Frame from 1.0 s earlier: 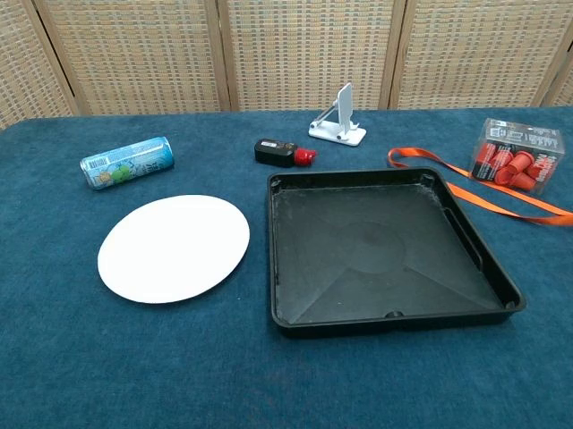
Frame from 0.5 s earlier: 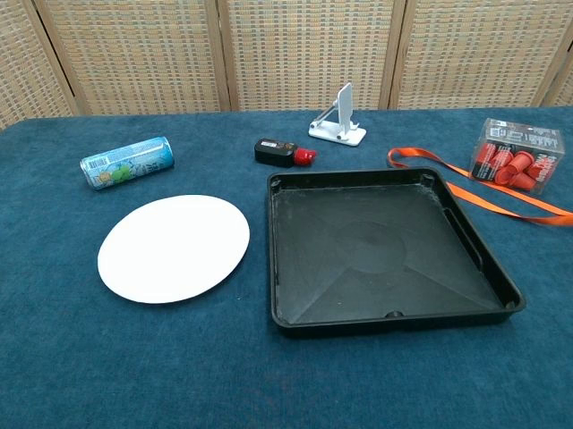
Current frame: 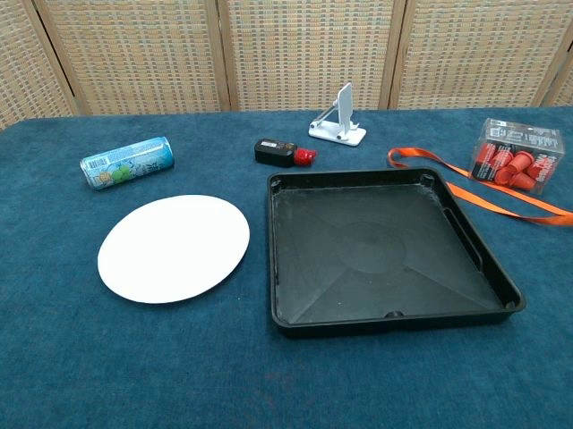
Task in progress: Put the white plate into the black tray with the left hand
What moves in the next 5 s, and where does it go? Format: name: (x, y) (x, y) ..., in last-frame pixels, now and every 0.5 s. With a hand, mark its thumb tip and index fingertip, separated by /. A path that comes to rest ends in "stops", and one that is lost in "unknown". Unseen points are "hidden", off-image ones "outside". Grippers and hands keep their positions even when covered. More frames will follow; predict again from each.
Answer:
white plate: (174, 248) (174, 248) (174, 248) (174, 248) (180, 243) (182, 241) (186, 231) (185, 178) (268, 112) (365, 189) (385, 235)
left robot hand: outside (2, 237)/(34, 166) (56, 282)/(95, 224) (99, 299)/(135, 249) (123, 287)/(152, 248) (132, 281)/(157, 257) (141, 252)/(154, 243) (149, 158)/(156, 151) (234, 80)/(241, 68) (336, 161)/(343, 152) (315, 248)/(376, 171)

